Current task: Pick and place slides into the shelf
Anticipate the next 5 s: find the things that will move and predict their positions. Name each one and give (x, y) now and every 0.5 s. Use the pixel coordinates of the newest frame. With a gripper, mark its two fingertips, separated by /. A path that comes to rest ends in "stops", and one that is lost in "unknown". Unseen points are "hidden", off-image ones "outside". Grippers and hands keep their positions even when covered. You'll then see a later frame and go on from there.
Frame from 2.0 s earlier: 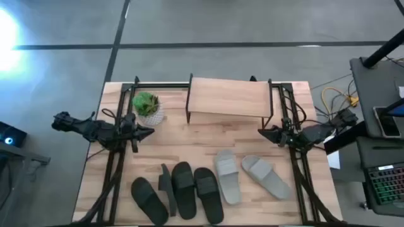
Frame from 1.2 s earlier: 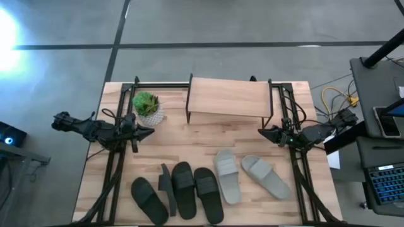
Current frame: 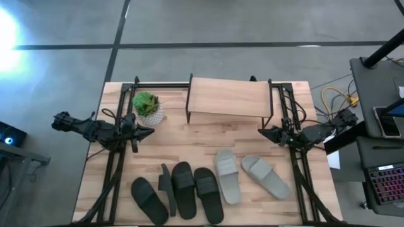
robot's left gripper: (155, 131)/(155, 131) (155, 131)/(155, 131) (155, 131)/(155, 131) (155, 131)/(155, 131) (155, 131)/(155, 131) (155, 126)/(155, 126) (155, 124)/(155, 124) (153, 119)/(153, 119) (154, 121)/(154, 121) (165, 132)/(165, 132) (168, 136)/(168, 136)
robot's right gripper: (259, 131)/(258, 130) (270, 121)/(267, 119) (250, 105)/(253, 101) (243, 113)/(247, 112) (229, 145)/(237, 146) (224, 152)/(232, 151) (231, 153)/(240, 150) (234, 149)/(243, 148) (230, 151)/(239, 148) (243, 173)/(254, 173) (242, 172)/(252, 173)

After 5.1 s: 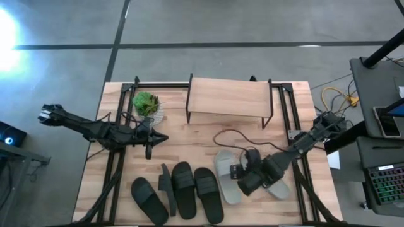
robot's left gripper: (168, 138)/(168, 138) (153, 143)/(153, 143) (143, 150)/(143, 150) (149, 144)/(149, 144) (152, 138)/(152, 138) (152, 139)/(152, 139) (152, 140)/(152, 141) (154, 139)/(154, 139) (155, 139)/(155, 139) (163, 143)/(163, 144) (168, 150)/(168, 150)
robot's right gripper: (237, 171)/(247, 170) (203, 159)/(210, 156) (207, 163)/(214, 159) (230, 163)/(239, 164) (248, 174)/(259, 174) (250, 175)/(260, 176) (243, 142)/(247, 141) (253, 146)/(261, 148) (262, 167)/(271, 166) (254, 175)/(256, 172) (257, 202)/(263, 199)

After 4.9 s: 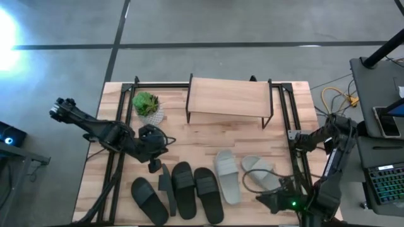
robot's left gripper: (168, 150)/(168, 150) (170, 152)/(170, 153) (169, 154)/(169, 154) (169, 155)/(169, 155) (169, 155)/(169, 155) (169, 155)/(169, 155) (157, 144)/(157, 144) (153, 138)/(153, 138) (157, 140)/(157, 140) (158, 141)/(158, 141) (157, 144)/(157, 145)
robot's right gripper: (256, 198)/(260, 196) (260, 184)/(268, 181) (257, 180)/(264, 178) (244, 178)/(248, 176) (239, 180)/(243, 174) (260, 177)/(269, 175) (253, 166)/(261, 165) (246, 161)/(255, 161) (249, 175)/(257, 175) (261, 178)/(269, 178) (247, 174)/(254, 175)

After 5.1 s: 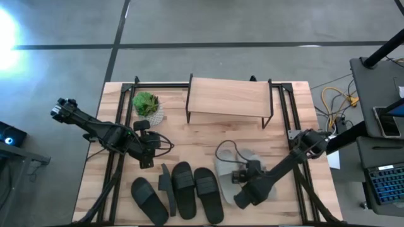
light gray slide sandal: (258, 174) (255, 163) (256, 158) (255, 155) (248, 147) (246, 125) (254, 100) (258, 96) (259, 97) stops
robot's left gripper: (157, 144)/(157, 145) (157, 146)/(157, 146) (156, 146)/(156, 146) (156, 146)/(156, 146) (159, 147)/(159, 147) (161, 148)/(161, 148) (160, 141)/(160, 141) (149, 131)/(149, 131) (146, 129)/(146, 129) stops
robot's right gripper: (245, 170)/(252, 171) (245, 159)/(251, 159) (249, 153)/(250, 154) (244, 154)/(244, 154) (239, 149)/(239, 149) (239, 119)/(239, 119) (247, 96)/(247, 96) (246, 89)/(246, 89) (250, 90)/(250, 90) (251, 94)/(252, 94) (251, 93)/(253, 93)

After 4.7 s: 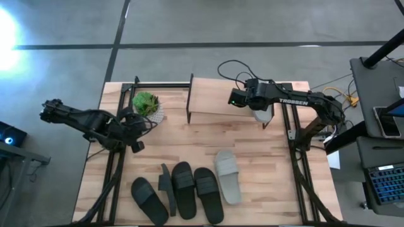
light gray slide sandal: (228, 177) (228, 177) (228, 177) (228, 177) (228, 177) (228, 177) (228, 177) (227, 164) (228, 160) stops
robot's left gripper: (147, 129)/(147, 129) (147, 129)/(147, 129) (147, 129)/(147, 129) (149, 131)/(149, 131) (151, 134)/(151, 134) stops
robot's right gripper: (252, 93)/(252, 93) (249, 96)/(254, 95) (247, 103)/(257, 101) (241, 128)/(250, 126) (233, 154)/(242, 154) (218, 173)/(225, 175) (220, 173)/(228, 176) (220, 158)/(228, 161) (228, 154)/(233, 156) (233, 154)/(234, 154) (234, 155)/(234, 155)

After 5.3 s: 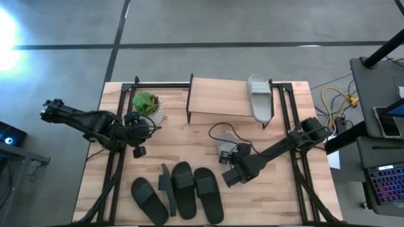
light gray slide sandal: (229, 158) (229, 158) (231, 161) (233, 161) (236, 161) (238, 161) stops
robot's right gripper: (233, 154)/(233, 154) (232, 155)/(232, 155) (233, 159)/(233, 159) (235, 159)/(236, 159) (236, 157)/(236, 157) (234, 163)/(234, 163) (231, 165)/(238, 164) (226, 165)/(233, 159) (226, 165)/(231, 157) (224, 161)/(232, 162) (224, 167)/(232, 168)

